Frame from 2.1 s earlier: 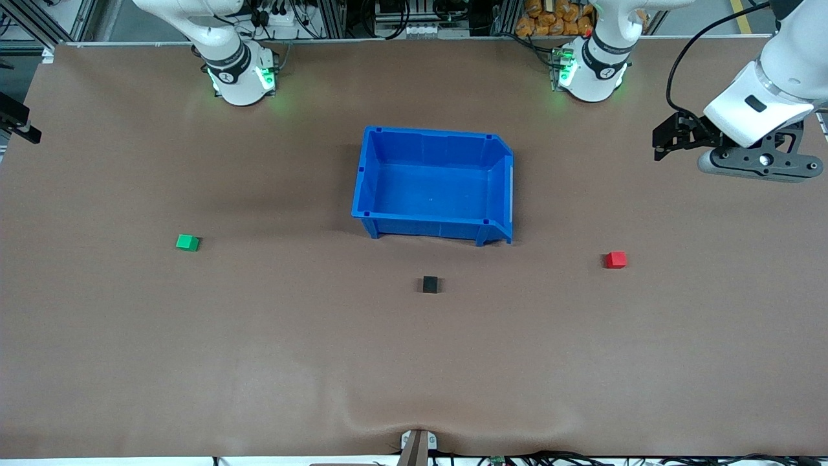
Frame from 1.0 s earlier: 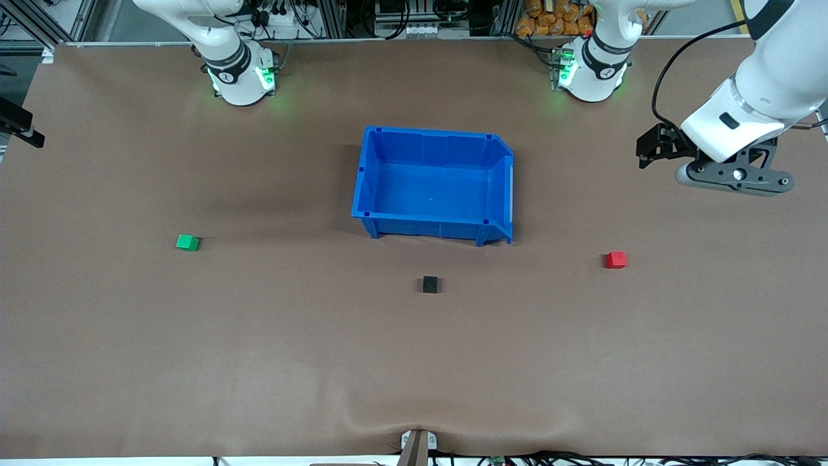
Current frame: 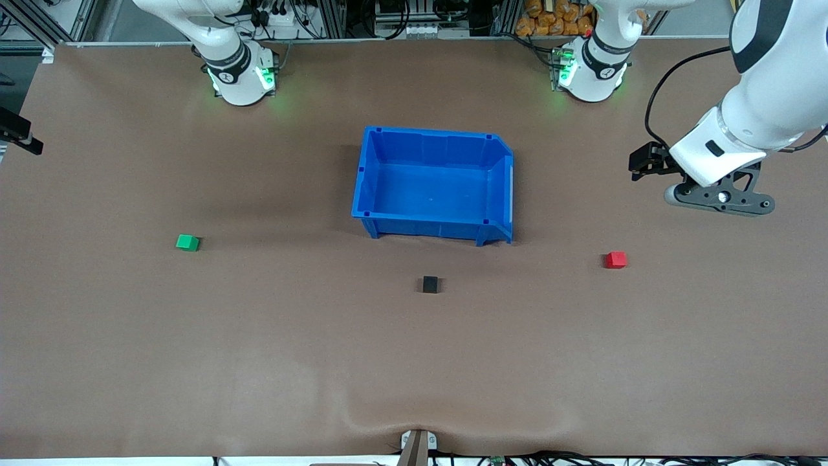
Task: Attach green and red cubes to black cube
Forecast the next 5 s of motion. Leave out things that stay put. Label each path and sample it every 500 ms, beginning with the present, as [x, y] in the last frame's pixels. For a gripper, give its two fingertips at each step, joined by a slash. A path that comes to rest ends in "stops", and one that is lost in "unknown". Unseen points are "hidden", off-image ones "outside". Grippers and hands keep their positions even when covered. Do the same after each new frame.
robot's left gripper: [638, 182]/[691, 189] [634, 182]/[687, 190] [628, 200]/[677, 207] [624, 224]/[671, 230] [612, 243]/[655, 248] [609, 262]/[648, 266] [601, 273]/[638, 277] [597, 278]/[632, 281] [608, 271]/[643, 273] [603, 266]/[637, 268] [600, 267]/[634, 269]
robot's right gripper: outside/[40, 150] outside/[48, 163] [19, 196]/[67, 194] [29, 212]/[74, 211] [44, 218]/[86, 219] [66, 223]/[105, 229] [88, 235]/[125, 240] [101, 240]/[137, 246] [120, 244]/[154, 251] [138, 245]/[170, 252] [156, 245]/[186, 252]

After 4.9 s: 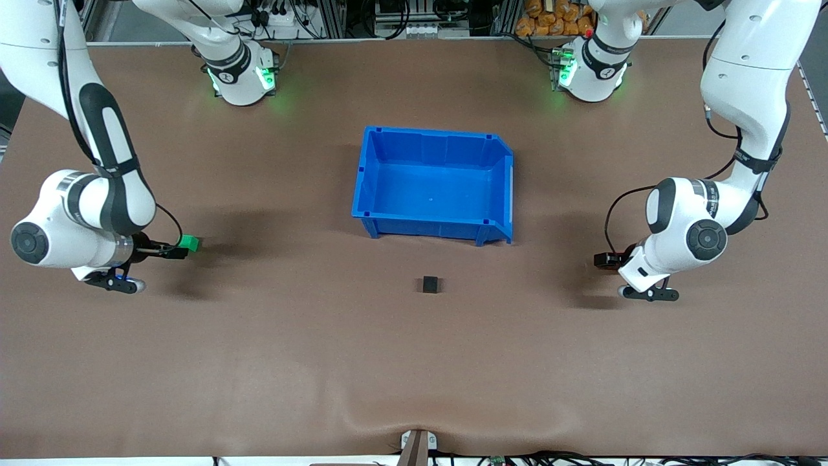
green cube: [188, 242] [188, 242] [188, 242] [193, 241] [209, 248] [229, 258] [254, 265] [281, 270] [319, 285] [355, 285] [379, 286]
red cube: [616, 260] [616, 260] [616, 260] [609, 270] [585, 281] [561, 288] [530, 286] [509, 285] [482, 279] [461, 281] [450, 286]
robot's left gripper: [600, 267]/[634, 269] [603, 268]/[628, 269] [608, 269]/[622, 269] [607, 282]/[620, 279] [586, 291]/[598, 283] [564, 298]/[571, 285] [533, 294]/[534, 279] [513, 290]/[512, 275] [485, 284]/[486, 270] [465, 287]/[466, 273] [456, 292]/[456, 278]
robot's right gripper: [153, 244]/[184, 251] [169, 241]/[192, 247] [178, 245]/[191, 248] [187, 243]/[199, 249] [202, 245]/[212, 255] [226, 254]/[234, 267] [252, 259]/[257, 275] [281, 262]/[282, 279] [319, 278]/[318, 295] [356, 277]/[353, 293] [380, 279]/[377, 295]

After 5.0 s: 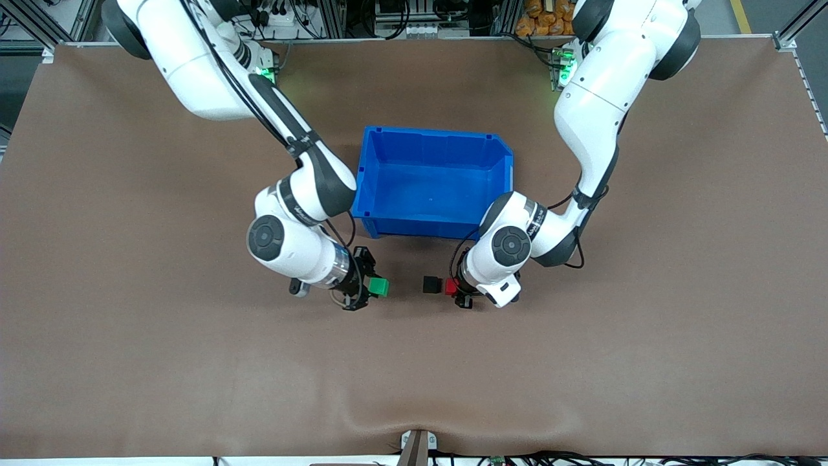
green cube: [378, 286] [393, 287] [403, 283] [410, 281] stops
robot's left gripper: [456, 292]/[457, 278] [449, 293]/[449, 280] [446, 293]/[446, 277] [450, 307]/[450, 274] [482, 320]/[481, 284] [559, 335]/[560, 295] [597, 312]/[608, 274] [620, 284]/[645, 256] [627, 246]/[668, 234] [641, 217]/[688, 214] [662, 196]/[713, 195]
robot's right gripper: [378, 279]/[375, 295] [394, 280]/[391, 296] [407, 277]/[405, 291] [411, 274]/[409, 289] [416, 275]/[413, 291] [406, 279]/[399, 313] [377, 291]/[366, 327] [352, 307]/[339, 344] [309, 307]/[295, 350] [253, 293]/[242, 339] [223, 282]/[218, 329]

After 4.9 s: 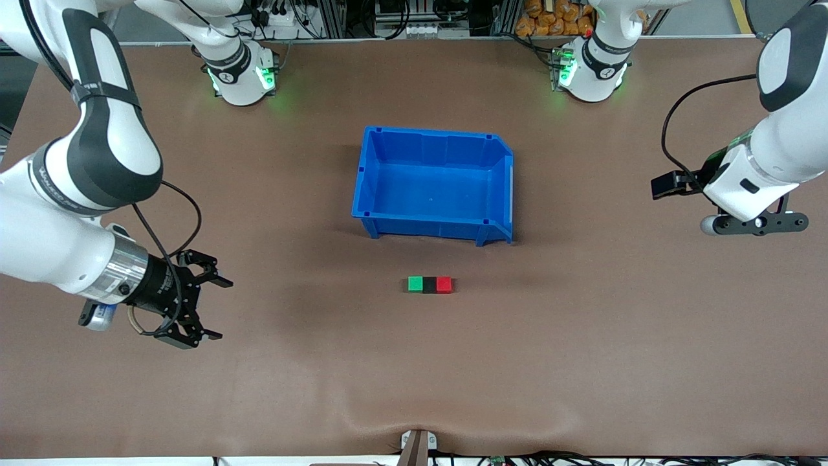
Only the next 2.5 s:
robot's left gripper: [659, 199]/[710, 197] [681, 183]/[735, 183] [681, 175]/[736, 177] [681, 175]/[736, 177] [682, 157]/[738, 162] [687, 151]/[745, 156]
robot's right gripper: [230, 287]/[220, 335] [189, 250]/[203, 292] [107, 227]/[137, 259] [43, 211]/[86, 228] outside/[47, 181] outside/[36, 144]

